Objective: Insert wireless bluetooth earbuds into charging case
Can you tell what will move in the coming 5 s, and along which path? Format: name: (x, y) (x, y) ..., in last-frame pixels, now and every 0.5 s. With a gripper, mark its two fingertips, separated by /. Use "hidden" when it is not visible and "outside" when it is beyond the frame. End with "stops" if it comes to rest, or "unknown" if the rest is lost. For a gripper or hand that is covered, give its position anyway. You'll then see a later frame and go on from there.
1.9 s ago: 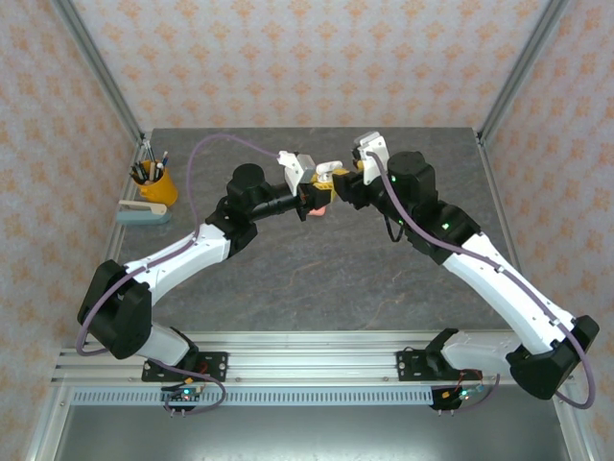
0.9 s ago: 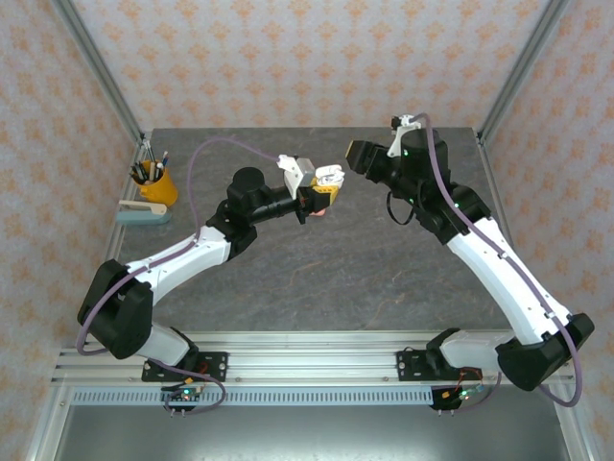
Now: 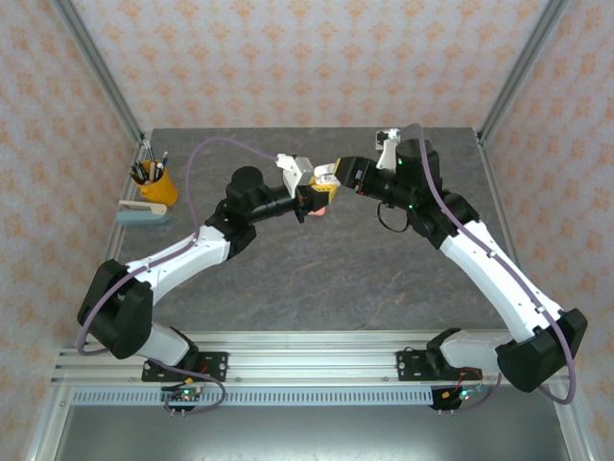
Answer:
white charging case: (326, 176) (326, 176) (326, 176) (328, 176) (330, 176) (332, 177) (333, 182) (323, 182) (307, 178) (302, 177) (301, 178)
white earbud: (333, 174) (332, 174) (332, 174) (337, 174) (342, 174) (347, 174) (369, 200) (399, 234) stops
left gripper: (335, 186)/(317, 177) (335, 186)/(317, 177) (335, 186)/(317, 177) (336, 186)/(318, 176) (337, 186)/(319, 176) (338, 188)/(321, 176) (338, 193)/(323, 180) (329, 193)/(314, 181) (315, 188)/(298, 180) (311, 187)/(293, 180) (310, 187)/(292, 181)
right gripper: (334, 170)/(337, 164) (333, 171)/(336, 165) (332, 172)/(335, 166) (338, 172)/(340, 166) (344, 173)/(346, 165) (350, 174)/(351, 166) (354, 176)/(357, 168) (375, 190)/(381, 184) (401, 219)/(399, 212) (400, 225)/(386, 211) (396, 227)/(378, 211)

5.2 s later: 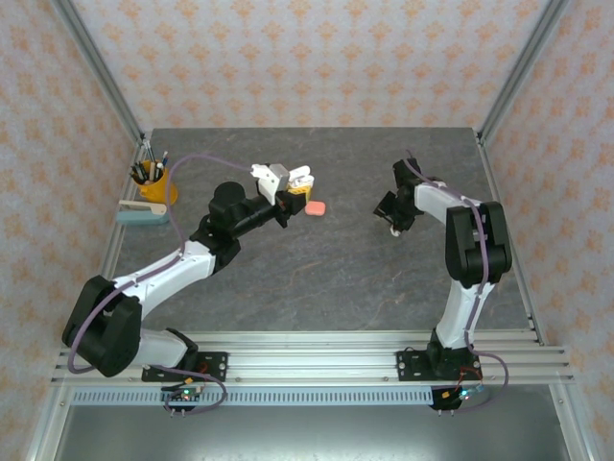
white charging case: (300, 178) (298, 175) (297, 175) (296, 173) (292, 172) (295, 168) (299, 164) stops
left gripper: (310, 187)/(292, 181) (308, 185)/(289, 178) (307, 184)/(289, 178) (306, 182)/(287, 177) (302, 181)/(283, 176) (306, 176)/(286, 172) (309, 172)/(290, 168) stops
right gripper: (394, 230)/(375, 212) (390, 230)/(368, 214) (390, 217)/(371, 199) (394, 233)/(370, 213) (389, 237)/(362, 226) (391, 239)/(372, 224) (394, 242)/(383, 222) (395, 244)/(386, 224) (395, 243)/(387, 224) (395, 237)/(385, 222) (396, 234)/(379, 223)

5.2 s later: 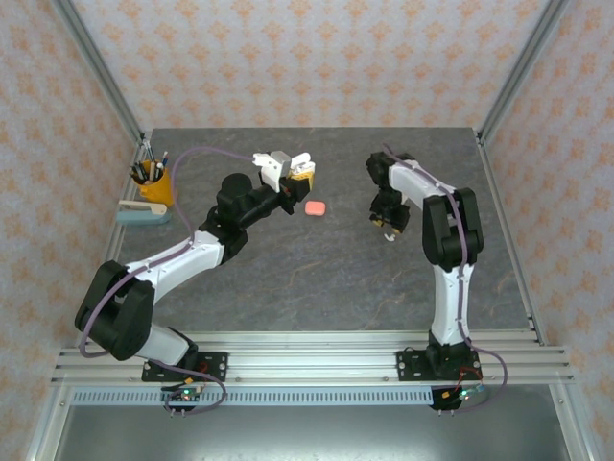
right gripper: (397, 232)/(376, 224) (390, 232)/(370, 218) (388, 245)/(366, 232) (386, 257)/(362, 246) (393, 249)/(369, 236) (401, 240)/(377, 226) (401, 241)/(377, 230) (400, 241)/(378, 230) stops

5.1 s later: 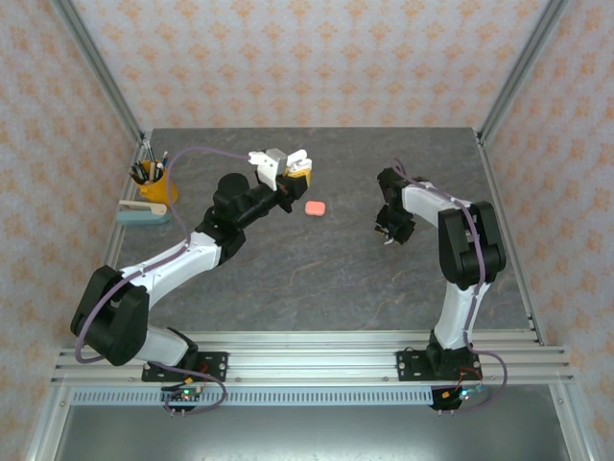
white charging case: (299, 161) (299, 161) (301, 166) (310, 179) (321, 184) (327, 179) (331, 175) stops
left gripper: (310, 170)/(291, 166) (310, 170)/(291, 166) (311, 175)/(292, 170) (318, 189)/(300, 181) (328, 194)/(309, 183) (334, 189)/(315, 178) (338, 185)/(319, 174) stops
right gripper: (395, 241)/(381, 232) (393, 242)/(383, 236) (390, 234)/(383, 229) (376, 201)/(373, 196) (356, 174)/(356, 168) (345, 167)/(346, 160) (343, 170)/(343, 162) (340, 172)/(340, 165) (339, 173)/(339, 166) (339, 174)/(342, 165) (339, 170)/(355, 159)

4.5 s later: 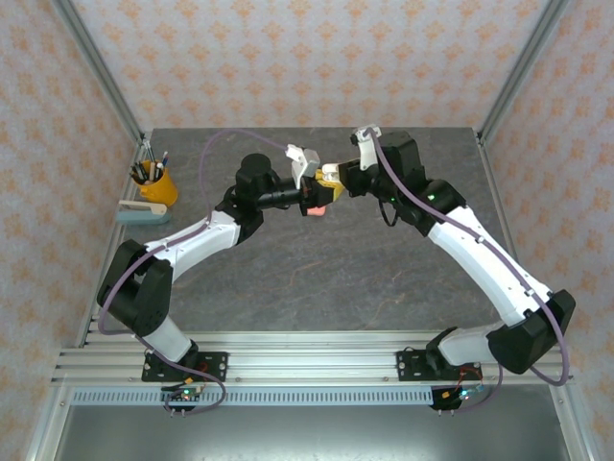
white charging case: (334, 175) (335, 172) (335, 170) (336, 171) (337, 174) (337, 174) (337, 174) (337, 174) (337, 174) (337, 175) (340, 186)
left gripper: (342, 185)/(321, 174) (342, 182)/(322, 171) (342, 181)/(322, 169) (343, 181)/(323, 170) (344, 184)/(324, 173) (344, 184)/(324, 174) (344, 184)/(324, 173) (344, 184)/(324, 173) (344, 185)/(324, 173) (344, 187)/(325, 174) (347, 196)/(330, 184)
right gripper: (339, 174)/(342, 165) (339, 170)/(355, 159) (334, 168)/(357, 156) (342, 155)/(359, 146) (354, 152)/(357, 145) (350, 171)/(353, 165) (350, 172)/(353, 165) (349, 172)/(352, 166) (350, 167)/(353, 160) (351, 152)/(355, 144) (360, 158)/(364, 151)

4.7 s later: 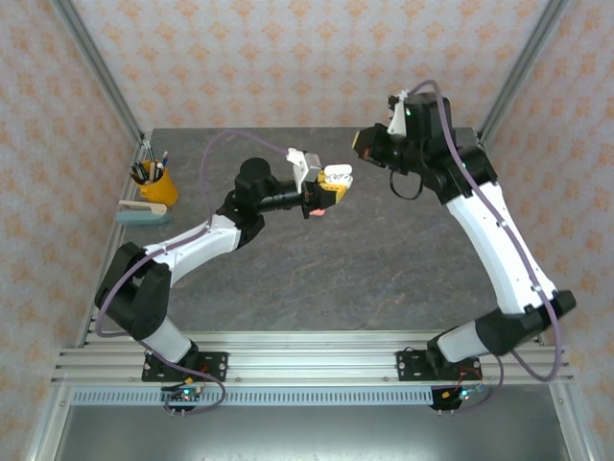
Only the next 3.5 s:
white charging case: (338, 176) (342, 194) (346, 212) (350, 230) (349, 234) stops
left gripper: (344, 187)/(325, 175) (348, 202)/(333, 191) (351, 216)/(340, 207) (355, 230)/(347, 223) (354, 229)/(327, 227) (318, 194)/(290, 184) (228, 216)/(178, 215) (224, 218)/(177, 219)
right gripper: (352, 146)/(356, 138) (366, 166)/(370, 159) (380, 186)/(384, 181) (393, 206)/(398, 202) (395, 195)/(400, 190) (416, 190)/(434, 182) (415, 217)/(467, 231) (417, 211)/(464, 226)

